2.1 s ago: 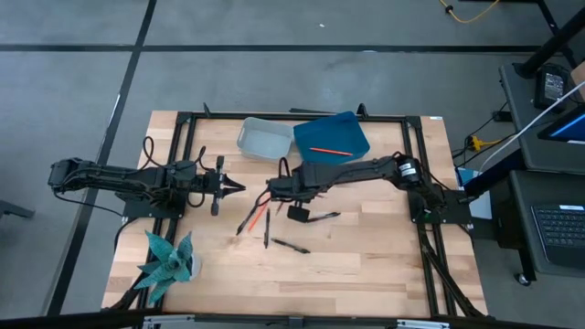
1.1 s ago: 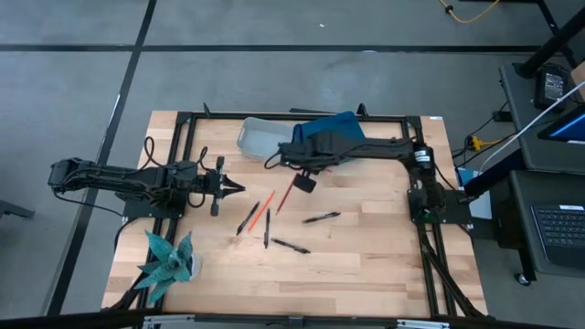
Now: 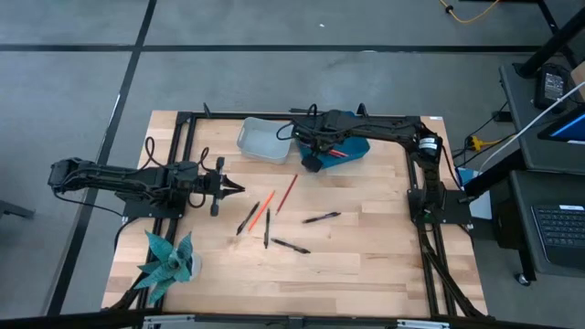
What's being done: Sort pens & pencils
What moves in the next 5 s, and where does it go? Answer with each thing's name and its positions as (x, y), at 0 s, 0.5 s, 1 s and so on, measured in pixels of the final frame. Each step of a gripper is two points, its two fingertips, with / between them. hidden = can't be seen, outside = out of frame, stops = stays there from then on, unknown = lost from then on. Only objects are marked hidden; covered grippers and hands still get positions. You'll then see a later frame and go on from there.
robot's right gripper: (319, 149)/(319, 149) (320, 149)/(320, 149) (313, 161)/(314, 161) (299, 183)/(299, 182) (303, 180)/(303, 179) (304, 186)/(303, 184) (293, 192)/(289, 185) (291, 197)/(286, 191) stops

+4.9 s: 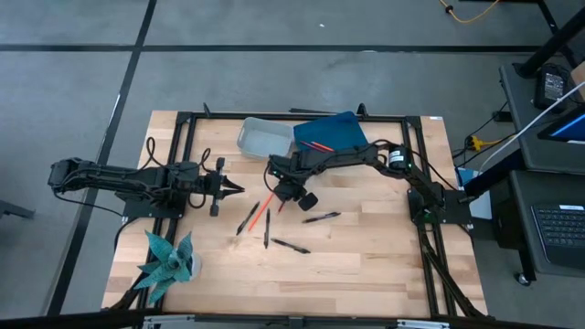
robot's right gripper: (291, 199)/(287, 194) (293, 197)/(290, 193) (293, 197)/(290, 194) (291, 196)/(291, 195) (291, 196)/(291, 195) (292, 192)/(292, 192) (292, 192)/(292, 192) (295, 184)/(293, 180) (295, 190)/(292, 183) (295, 193)/(293, 186) (297, 194)/(294, 188)

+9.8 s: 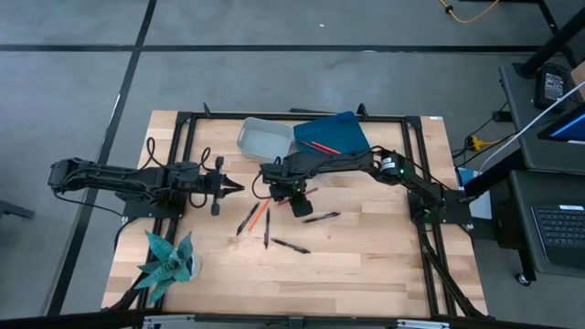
red pencil: (298, 196) (298, 196) (298, 196) (298, 196) (298, 196) (298, 196) (298, 196) (298, 196) (299, 193) (299, 185) (301, 175)
robot's right gripper: (295, 203)/(292, 196) (300, 202)/(297, 193) (300, 202)/(297, 194) (298, 199)/(298, 197) (298, 199)/(298, 197) (298, 199)/(298, 197) (298, 198)/(297, 196) (299, 198)/(298, 196) (300, 196)/(300, 194) (299, 186)/(298, 184) (301, 179)/(300, 177)

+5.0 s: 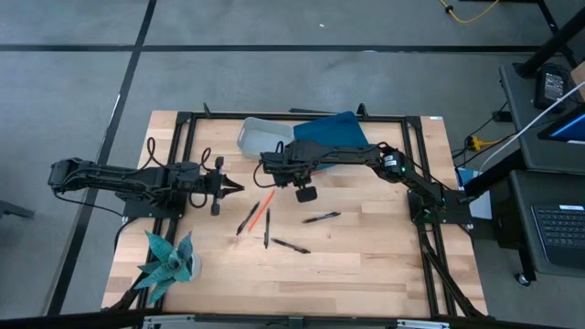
red pencil: (301, 175) (305, 168) (313, 156) (313, 146) (317, 136) (320, 132) (321, 131) (326, 135) (330, 141) (325, 140) (323, 139)
robot's right gripper: (301, 179)/(300, 177) (303, 172)/(303, 170) (309, 159)/(309, 157) (313, 148)/(314, 146) (317, 138)/(318, 136) (320, 134)/(321, 132) (321, 133)/(321, 131) (327, 139)/(328, 138) (332, 142)/(332, 141) (326, 142)/(326, 141) (322, 140)/(322, 139)

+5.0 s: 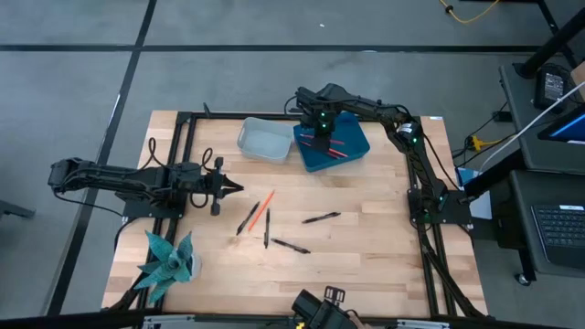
robot's left gripper: (244, 189)/(244, 189) (244, 189)/(244, 189) (244, 189)/(244, 189) (245, 184)/(245, 185) (246, 181)/(246, 182) (247, 181)/(247, 181) (255, 191)/(255, 191) (266, 203)/(266, 203) (266, 201)/(267, 204) (259, 212)/(262, 215) (257, 218)/(260, 222)
robot's right gripper: (322, 140)/(322, 139) (322, 140)/(322, 139) (323, 142)/(324, 138) (322, 145)/(323, 142) (317, 149)/(317, 145) (320, 172)/(321, 168) (320, 179)/(320, 175) (328, 185)/(328, 181) stops

